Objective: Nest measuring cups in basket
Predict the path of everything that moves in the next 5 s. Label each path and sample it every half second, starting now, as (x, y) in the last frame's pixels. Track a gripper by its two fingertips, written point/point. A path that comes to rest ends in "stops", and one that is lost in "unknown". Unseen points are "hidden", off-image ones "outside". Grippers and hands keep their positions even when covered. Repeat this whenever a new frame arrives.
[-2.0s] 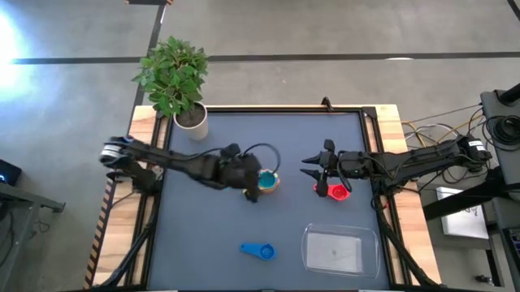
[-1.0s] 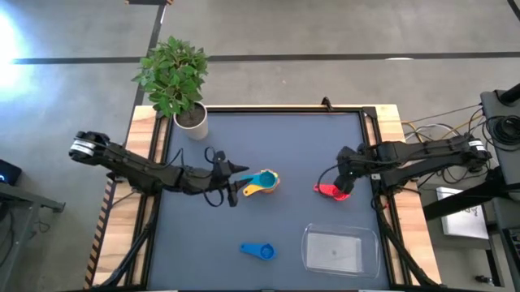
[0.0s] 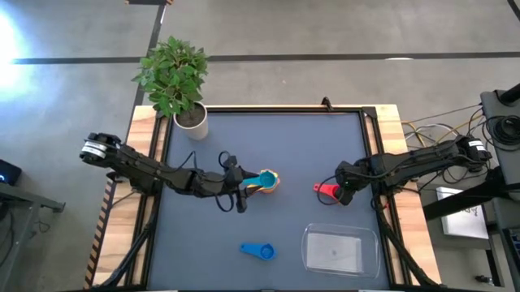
red measuring cup: (333, 191) (311, 183) (284, 176) (265, 175) stops
robot's left gripper: (260, 176)/(262, 185) (257, 181)/(259, 190) (250, 184)/(253, 192) (242, 198)/(244, 207) (236, 207)/(239, 215) (237, 207)/(240, 215) (256, 231)/(257, 242) (262, 245)/(263, 258) (255, 238)/(256, 255) (256, 241)/(256, 258) (259, 244)/(259, 259)
robot's right gripper: (342, 190)/(344, 187) (329, 180)/(329, 180) (294, 168)/(294, 168) (270, 167)/(270, 167) (269, 169)/(270, 168) (274, 174)/(275, 167) (289, 213)/(288, 205) (304, 220)/(303, 212) (304, 221)/(302, 213) (305, 221)/(303, 214) (307, 227)/(305, 220)

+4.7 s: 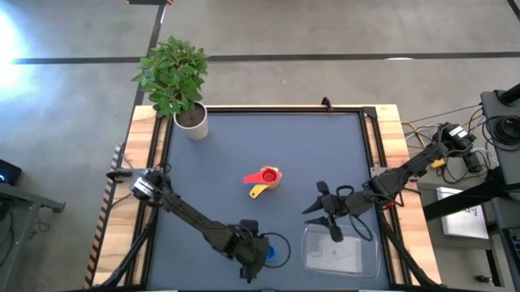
blue measuring cup: (259, 251) (259, 251) (262, 237) (264, 195) (264, 178) (263, 180) stops
robot's left gripper: (260, 244)/(260, 260) (259, 245)/(260, 256) (260, 234)/(261, 243) (264, 192)/(267, 200) (260, 177)/(264, 184) (256, 174)/(266, 188) (255, 178)/(264, 192) (254, 175)/(264, 194) (254, 174)/(264, 192) (253, 172)/(263, 190) (254, 173)/(259, 191)

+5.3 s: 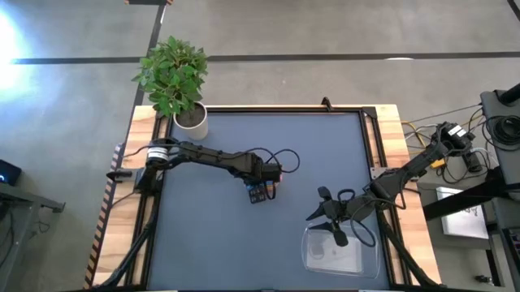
red measuring cup: hidden hidden hidden hidden hidden (272, 199) (272, 199) (272, 199) (274, 198) (286, 208) (300, 222)
blue measuring cup: (260, 181) hidden hidden (269, 200) (266, 202) (268, 200) (269, 199) (269, 199) (271, 198) (284, 206) (298, 220)
yellow measuring cup: hidden hidden hidden (271, 202) (271, 202) (273, 200) (273, 200) (274, 200) (276, 199) (289, 209) (303, 223)
orange measuring cup: (266, 181) (268, 183) (273, 194) (272, 204) (272, 203) (273, 201) (274, 200) (275, 200) (276, 200) (290, 210) (305, 225)
robot's left gripper: (254, 175)/(258, 188) (253, 181)/(255, 186) (258, 189)/(260, 195) (258, 201)/(259, 209) (258, 199)/(262, 209) (259, 199)/(262, 205) (259, 198)/(263, 207) (261, 197)/(263, 204) (261, 198)/(263, 204) (273, 207)/(274, 214) (284, 223)/(285, 231)
robot's right gripper: (309, 228)/(307, 222) (309, 228)/(307, 222) (309, 228)/(307, 222) (309, 228)/(307, 222) (309, 228)/(307, 222) (310, 228)/(308, 221) (312, 227)/(310, 220) (312, 227)/(310, 220) (313, 227)/(311, 220) (327, 215)/(325, 207) (337, 183)/(337, 176)

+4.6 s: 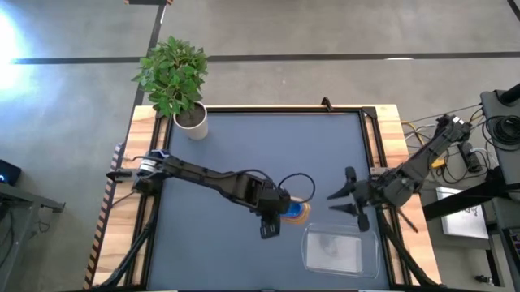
red measuring cup: (289, 210) (303, 225) (317, 240) (316, 239) (303, 222) (291, 210) (262, 193) (258, 179) (258, 194) stops
blue measuring cup: (287, 208) (300, 223) (314, 237) (312, 237) (299, 221) (287, 210) (260, 192) (255, 178) (258, 197) stops
teal measuring cup: hidden hidden (322, 243) (317, 240) hidden hidden hidden hidden (258, 194) hidden hidden
yellow measuring cup: (292, 212) (306, 226) (321, 241) (319, 241) (305, 223) (293, 210) (264, 194) (259, 181) (258, 193) stops
orange measuring cup: (293, 213) (308, 228) (322, 243) (320, 242) (307, 223) (295, 210) (266, 195) (261, 182) (259, 193) stops
robot's left gripper: (276, 210)/(277, 218) (287, 226)/(288, 234) (306, 240)/(305, 248) (303, 235)/(302, 244) (284, 221)/(284, 229) (278, 207)/(279, 215) (250, 194)/(254, 199) (250, 188)/(255, 192) (247, 185)/(258, 193) (257, 174)/(263, 182) (257, 177)/(257, 179)
robot's right gripper: (330, 206)/(328, 199) (338, 182)/(338, 175) (342, 178)/(342, 172) (342, 183)/(341, 177) (336, 194)/(335, 187) (335, 198)/(334, 192) (335, 196)/(334, 189) (334, 193)/(334, 187) (334, 193)/(334, 187) (325, 187)/(325, 180) (317, 192)/(317, 185)

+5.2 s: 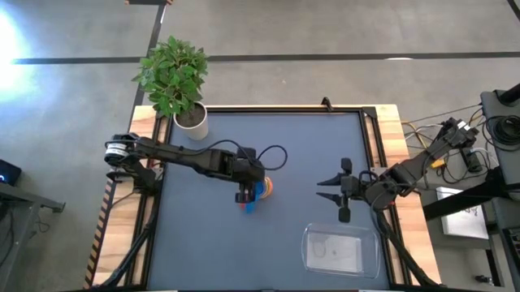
red measuring cup: (256, 193) (257, 191) (259, 189) (263, 188) (267, 187) (268, 188) (268, 189) (268, 189) (268, 189) (268, 189) hidden
blue measuring cup: (255, 195) (258, 193) (262, 190) (268, 188) (271, 186) (272, 188) (272, 190) (271, 190) (271, 190) (271, 190) hidden
yellow measuring cup: (258, 192) (258, 190) (259, 188) (263, 187) stops
robot's left gripper: (258, 176)/(257, 180) (265, 169)/(262, 183) (268, 172)/(267, 182) (266, 170)/(268, 175) (265, 170)/(268, 174) (261, 161)/(266, 170) (247, 172)/(251, 179) (241, 182)/(243, 187) (239, 192)/(241, 197) (233, 199)/(234, 204) (237, 200)/(237, 205)
robot's right gripper: (318, 192)/(318, 185) (318, 191)/(318, 184) (318, 191)/(318, 184) (318, 193)/(318, 186) (318, 195)/(318, 188) (310, 194)/(311, 183) (279, 195)/(287, 178) (264, 198)/(276, 186) (264, 193)/(279, 183) (264, 202)/(279, 192) (252, 204)/(267, 195)

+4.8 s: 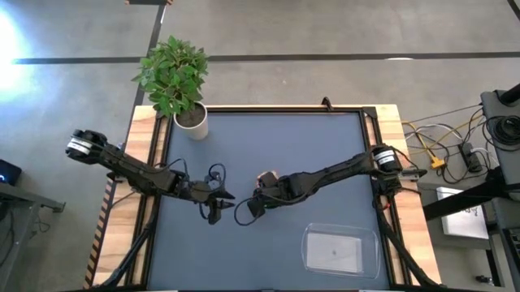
red measuring cup: hidden hidden (262, 186) (263, 184) (264, 183) (267, 181) (267, 180) (273, 182) hidden hidden hidden
blue measuring cup: hidden hidden (262, 187) (263, 186) (265, 184) (268, 183) (267, 182) (273, 184) (276, 185) (278, 185) (281, 186)
orange measuring cup: (266, 187) (262, 186) (262, 185) (263, 183) (264, 182) (266, 180) (266, 180) (273, 182) (275, 182) stops
robot's left gripper: (235, 199)/(235, 204) (239, 198)/(239, 203) (240, 191)/(241, 196) (240, 191)/(241, 196) (240, 191)/(241, 196) (240, 186)/(241, 191) (253, 186)/(254, 188) (269, 193)/(269, 195) (276, 197)/(276, 199) (249, 193)/(249, 195) (242, 192)/(241, 194)
robot's right gripper: (256, 203)/(271, 194) (250, 203)/(265, 194) (260, 185)/(276, 174) (263, 186)/(266, 183) (272, 174)/(272, 174) (272, 172)/(272, 172) (284, 190)/(284, 190) (288, 193)/(289, 192) (285, 195)/(294, 186) (281, 198)/(293, 185) (276, 193)/(288, 181)

